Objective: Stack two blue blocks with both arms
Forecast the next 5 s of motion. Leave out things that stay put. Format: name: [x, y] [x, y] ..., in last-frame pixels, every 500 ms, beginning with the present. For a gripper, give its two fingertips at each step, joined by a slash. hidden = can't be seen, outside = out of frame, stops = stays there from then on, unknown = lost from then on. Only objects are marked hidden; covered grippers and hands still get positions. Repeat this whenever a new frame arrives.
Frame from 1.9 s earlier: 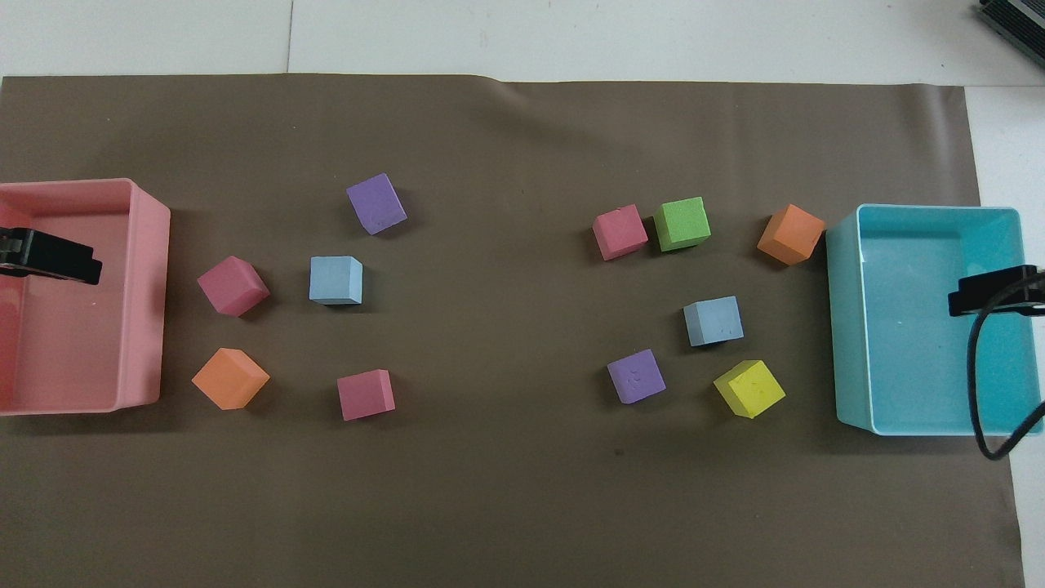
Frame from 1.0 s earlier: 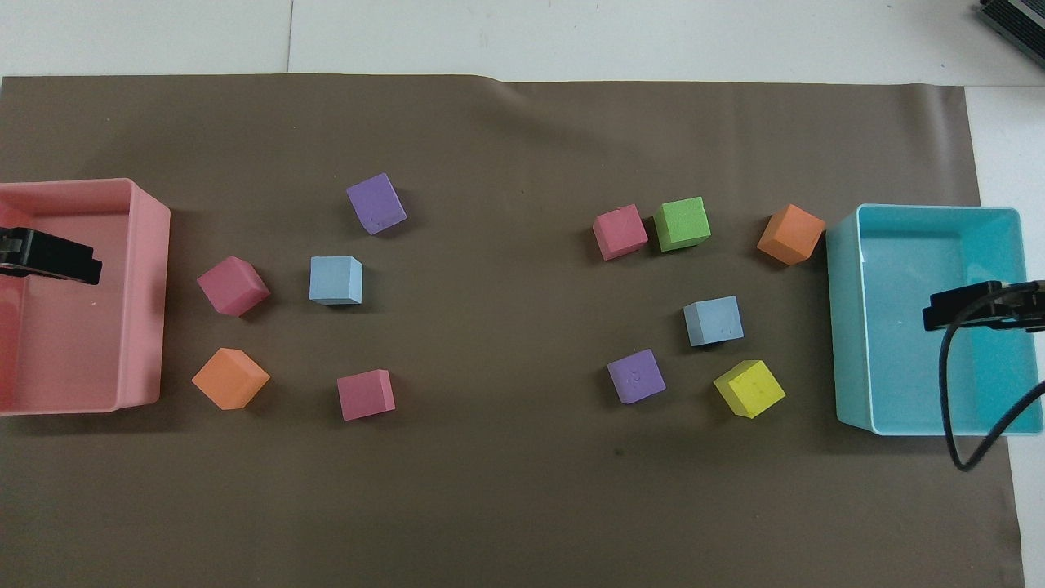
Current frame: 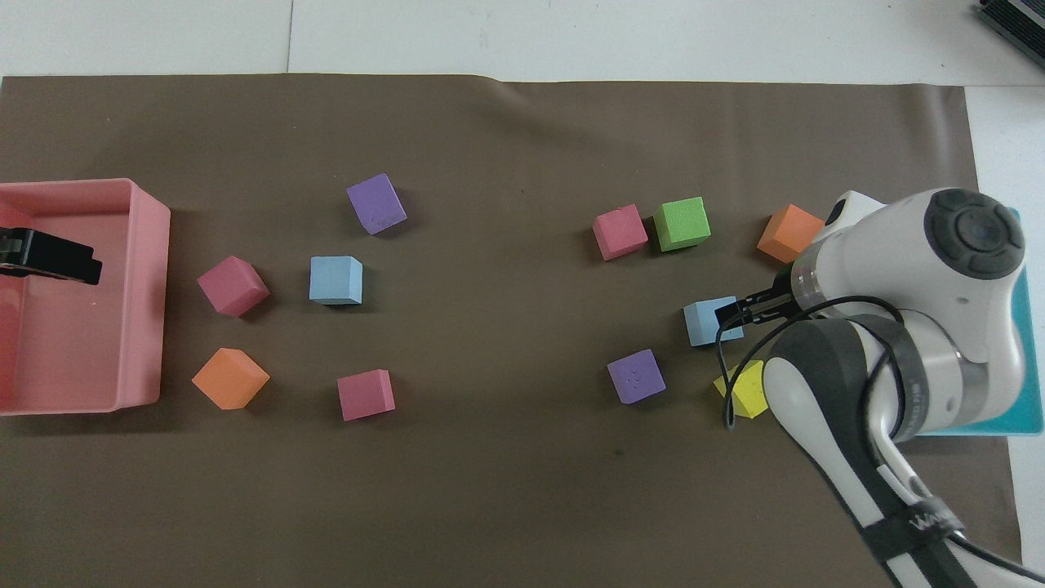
light blue block: [714, 320] [714, 320] [714, 320] [719, 317] [731, 298] [731, 272] [646, 262] hidden hidden hidden hidden
robot's right gripper: [790, 297]/[728, 316] [757, 312]/[704, 335] [749, 320]/[699, 343] [738, 329]/[703, 345] [749, 316]/[719, 328] [745, 288]/[715, 296] [658, 285]/[629, 289] [571, 302]/[542, 303] [548, 313]/[520, 315] [532, 328]/[505, 331] [533, 333]/[506, 337]

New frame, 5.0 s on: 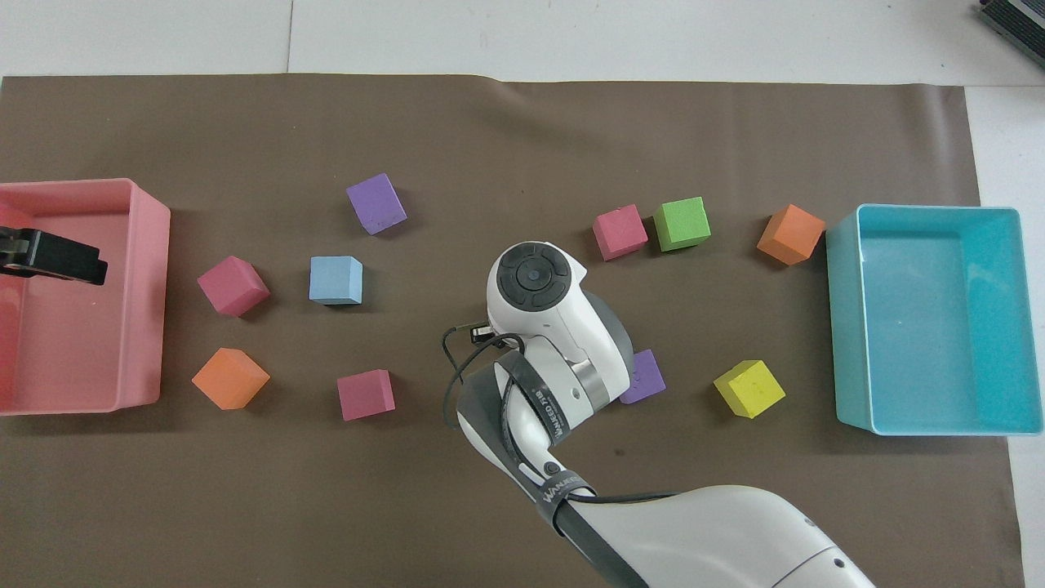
robot's left gripper: [92, 270]/outside [85, 262]/outside [103, 245]/[6, 236] [166, 215]/[77, 203] [256, 228]/[181, 221] [335, 245]/[271, 242] [349, 254]/[287, 251] [355, 268]/[296, 265] [358, 270]/[301, 268] [353, 271]/[311, 269] [349, 269]/[314, 268]
robot's right gripper: [533, 333]/[506, 337] [539, 328]/[497, 334] [556, 297]/[496, 301] [615, 275]/[553, 269] [597, 282]/[577, 277] [574, 294]/[574, 294] [561, 293]/[561, 293] stops

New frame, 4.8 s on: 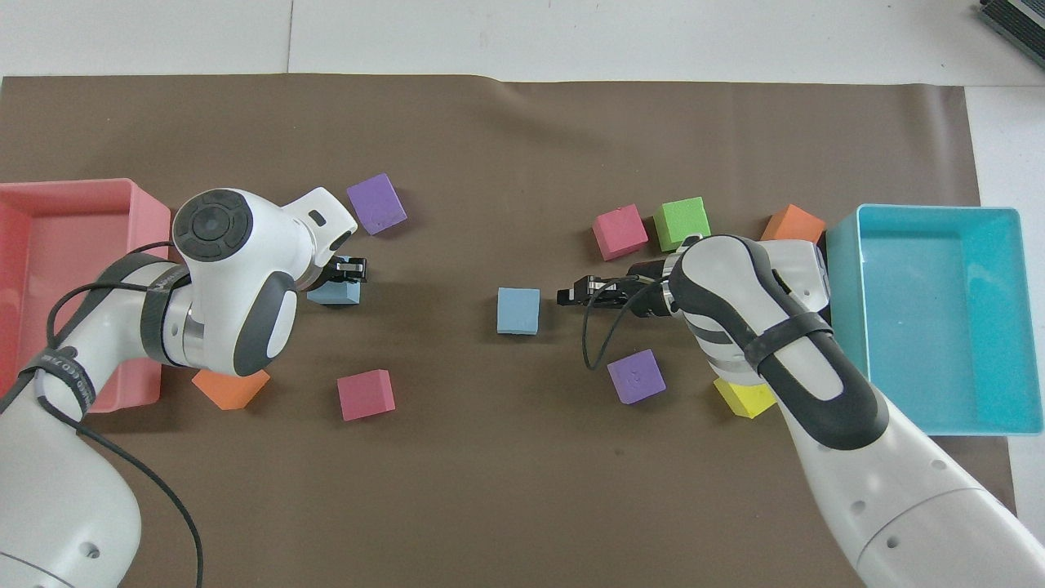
light blue block: [333, 279] [328, 272] [386, 266] hidden hidden hidden hidden hidden hidden hidden hidden
robot's left gripper: [350, 270]/[315, 269] [344, 258]/[306, 256] [400, 251]/[360, 247] [487, 271]/[447, 268] [535, 285]/[495, 284] [543, 289]/[505, 288] [540, 291]/[502, 290] [537, 299]/[500, 297] stops

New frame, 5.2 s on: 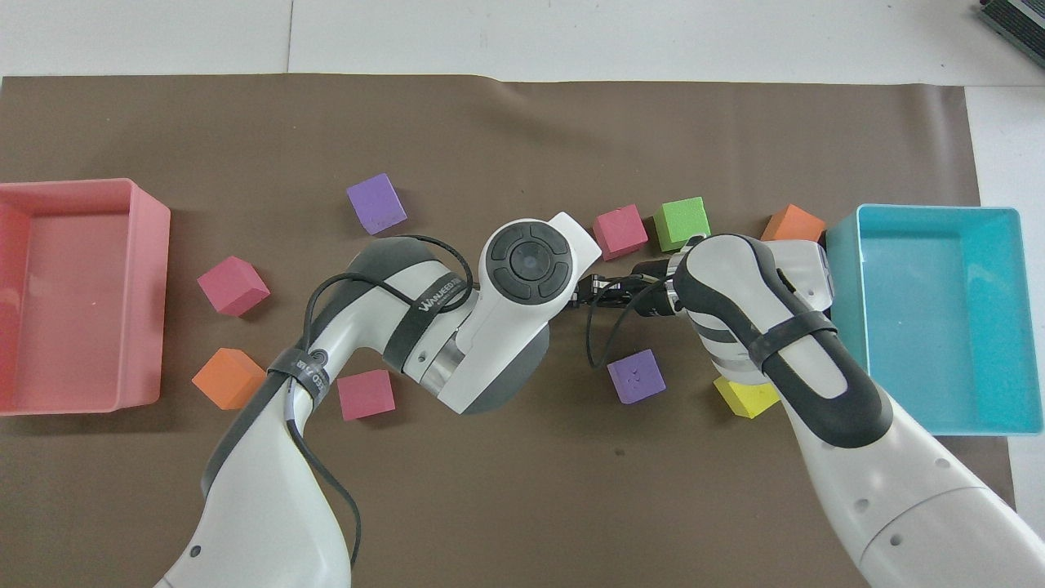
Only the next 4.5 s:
robot's left gripper: [537, 299]/[500, 298] [538, 299]/[498, 298] [546, 296]/[485, 293] [543, 277]/[476, 276] [457, 268]/[387, 266] [279, 251]/[196, 242] [154, 250]/[56, 241] [126, 283]/[26, 272] [79, 283]/outside [69, 285]/outside
robot's right gripper: [563, 297]/[563, 296] [563, 297]/[563, 297] [563, 297]/[562, 297] [564, 294]/[563, 294] [567, 283]/[567, 283] [598, 283]/[598, 283] [699, 277]/[669, 279] [838, 261]/[768, 264] [965, 275]/[881, 273] outside/[990, 275]

